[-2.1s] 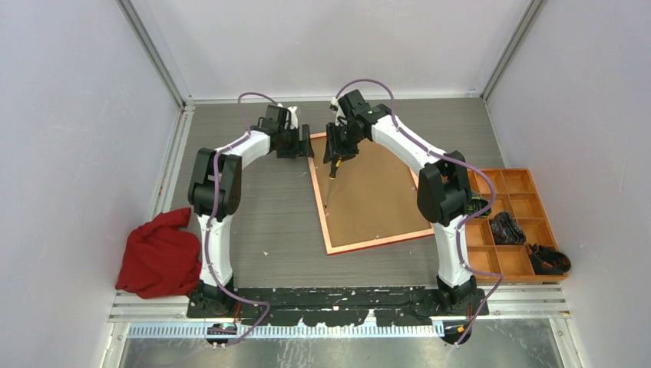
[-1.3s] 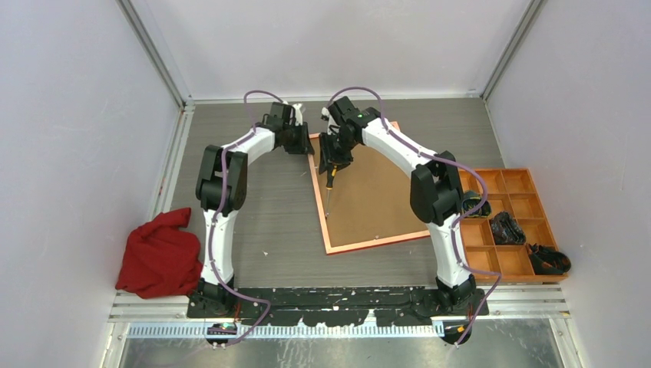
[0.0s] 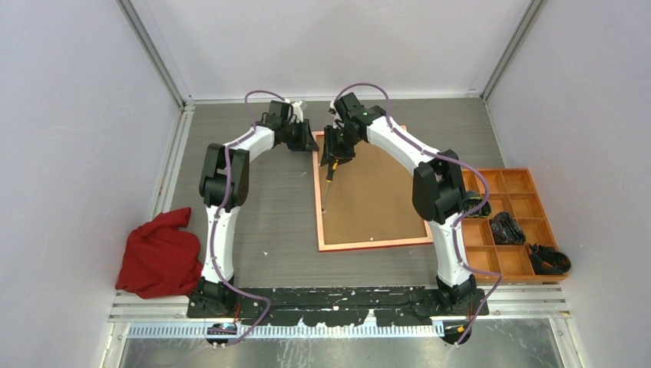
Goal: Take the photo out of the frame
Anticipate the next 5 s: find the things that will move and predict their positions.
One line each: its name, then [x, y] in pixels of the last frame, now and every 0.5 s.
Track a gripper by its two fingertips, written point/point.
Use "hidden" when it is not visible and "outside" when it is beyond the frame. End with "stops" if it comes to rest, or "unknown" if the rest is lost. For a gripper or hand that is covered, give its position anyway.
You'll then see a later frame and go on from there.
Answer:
black and yellow screwdriver: [330, 180] [324, 182] [323, 201] [329, 190] [336, 159] [341, 138] [340, 138] [338, 141] [336, 144] [349, 145] [371, 144]
robot's right gripper: [322, 166]/[330, 167] [316, 168]/[324, 168] [310, 199]/[318, 197] [327, 158]/[335, 158] [345, 121]/[352, 124] [342, 120]/[349, 124] [340, 124]/[347, 128] [337, 125]/[344, 129] [334, 131]/[341, 134] [338, 125]/[345, 128] [344, 123]/[352, 125]

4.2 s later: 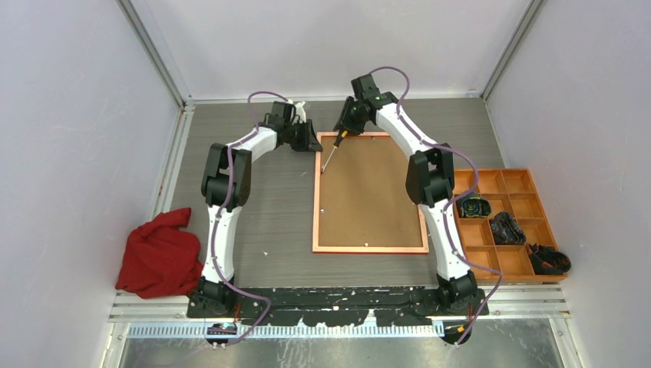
black and yellow screwdriver: [336, 146] [358, 145] [380, 143] [401, 142] [416, 143] [426, 145] [428, 149] [438, 161] [435, 162] [432, 163] [429, 164]
robot's left gripper: [318, 151]/[322, 150] [318, 151]/[322, 150] [318, 151]/[322, 150] [318, 151]/[322, 151] [317, 151]/[321, 151] [306, 157]/[316, 156] [297, 152]/[311, 155] [313, 164]/[329, 179] [327, 169]/[340, 188] [302, 171]/[318, 188] [301, 178]/[318, 191]
robot's right gripper: [334, 131]/[342, 134] [338, 125]/[345, 128] [356, 118]/[365, 120] [397, 122]/[407, 122] [427, 126]/[436, 127] [425, 125]/[434, 127] [427, 127]/[437, 128] [435, 140]/[446, 141] [433, 141]/[444, 142] [430, 141]/[439, 142] [428, 142]/[438, 143]

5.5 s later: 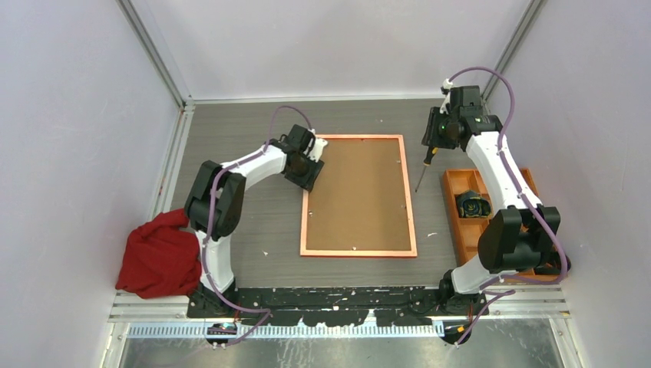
black and yellow screwdriver: [426, 165] [412, 170] [404, 173] [405, 175] [400, 175] [400, 174] stops
robot's left gripper: [301, 184]/[310, 189] [291, 189]/[305, 196] [299, 166]/[315, 179] [330, 218]/[334, 240] [341, 235]/[342, 257] [364, 241]/[363, 261] [369, 247]/[368, 267] [373, 246]/[372, 266] [372, 248]/[371, 268] [369, 247]/[368, 266] [365, 252]/[364, 268]
robot's right gripper: [423, 143]/[433, 144] [402, 150]/[411, 151] [397, 154]/[406, 154] [397, 156]/[406, 155] [391, 156]/[400, 154] [391, 155]/[400, 153] [390, 155]/[399, 153] [390, 155]/[399, 153] [399, 149]/[408, 149] stops

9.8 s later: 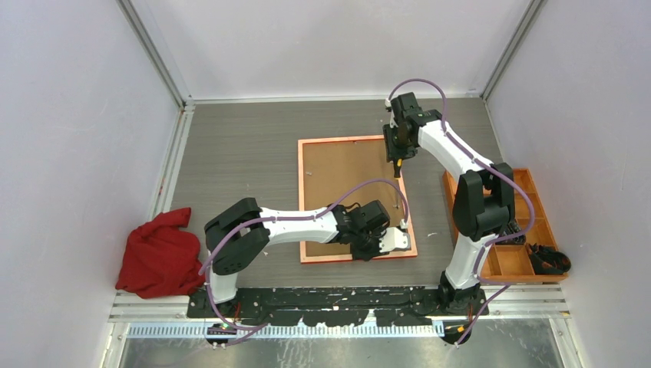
black and yellow screwdriver: [397, 178] [394, 178] [399, 173] [405, 168] [406, 167] [407, 167] [407, 167] [407, 167] [406, 169] [402, 159] [398, 149]
robot's left gripper: [369, 255]/[369, 259] [369, 255]/[369, 259] [367, 261]/[367, 266] [369, 256]/[369, 269] [352, 177]/[361, 206] [324, 125]/[342, 145] [322, 126]/[338, 144] [335, 139]/[344, 153] [336, 140]/[344, 151] stops
robot's right gripper: [389, 161]/[398, 160] [386, 160]/[395, 158] [397, 150]/[407, 150] [398, 149]/[407, 149] [401, 148]/[410, 149] [402, 148]/[411, 148] [402, 148]/[411, 148] [402, 148]/[411, 149] [401, 151]/[410, 151] [402, 129]/[412, 129] [399, 126]/[408, 126]

